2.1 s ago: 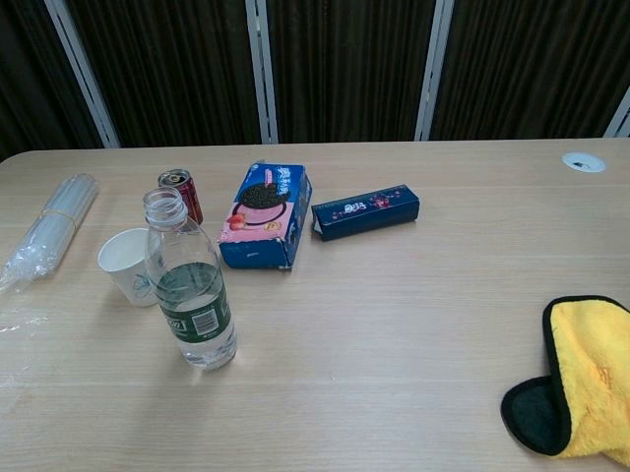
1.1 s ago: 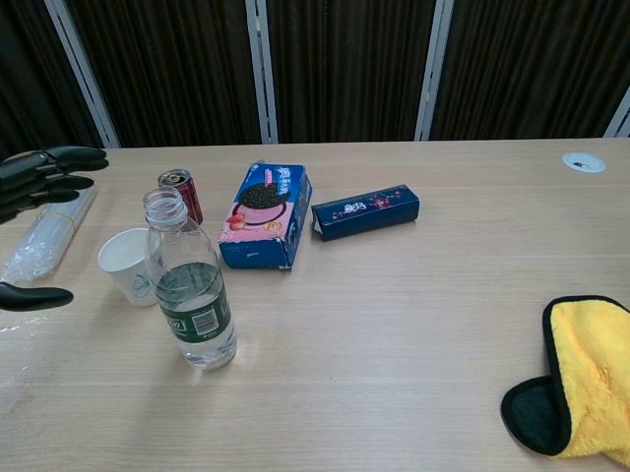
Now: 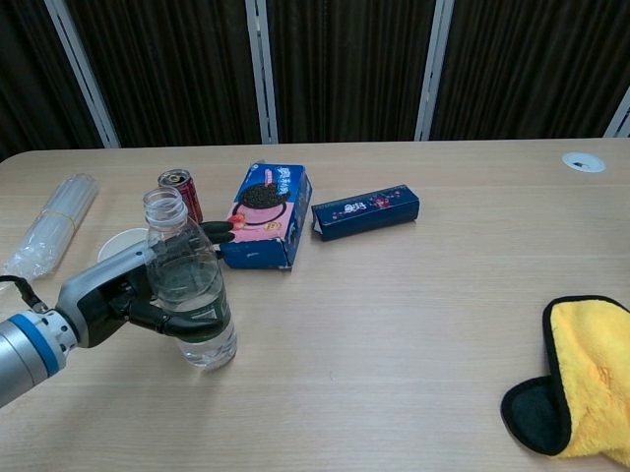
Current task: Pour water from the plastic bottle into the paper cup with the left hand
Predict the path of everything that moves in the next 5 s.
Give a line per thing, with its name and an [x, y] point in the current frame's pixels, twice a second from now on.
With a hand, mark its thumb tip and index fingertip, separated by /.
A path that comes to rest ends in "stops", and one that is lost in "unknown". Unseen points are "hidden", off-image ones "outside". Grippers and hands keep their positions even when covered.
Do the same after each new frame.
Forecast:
clear plastic water bottle with green label: [190, 284] [190, 280] [131, 199] [35, 146] [9, 174] [31, 187] [48, 192] [53, 195] [56, 201] [52, 192] [49, 189]
left five-fingered robot hand: [222, 324]/[233, 226] [226, 297]/[237, 291] [171, 218]/[188, 218] [61, 162]/[80, 160] [19, 194]/[28, 173] [60, 217]/[59, 164] [78, 223]/[88, 169] [81, 227]/[96, 176] [83, 233]/[101, 184] [75, 225]/[96, 178] [68, 222]/[93, 176]

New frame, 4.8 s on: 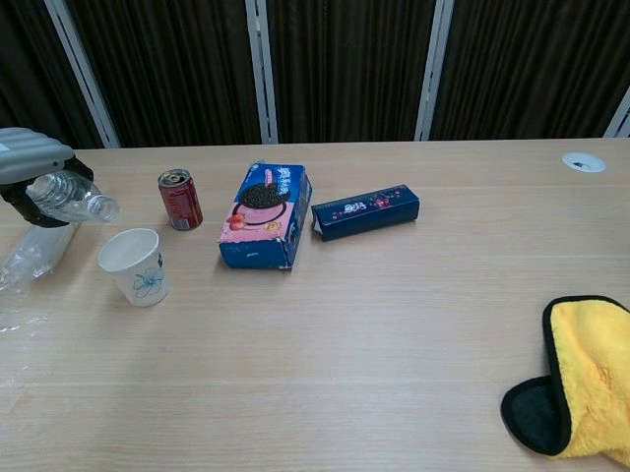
clear plastic water bottle with green label: [49, 190] [48, 188] [46, 186] [45, 185] [49, 183] [48, 173] [53, 122] [159, 152] [237, 224] [241, 255] [239, 264]
left five-fingered robot hand: [70, 223]/[93, 177] [66, 221]/[93, 175] [60, 219]/[91, 174] [58, 218]/[91, 173] [63, 217]/[94, 172] [72, 206]/[88, 157] [92, 153]/[105, 139] [200, 177]/[213, 181] [277, 244]/[283, 240] [282, 281]/[295, 259] [268, 294]/[289, 236]

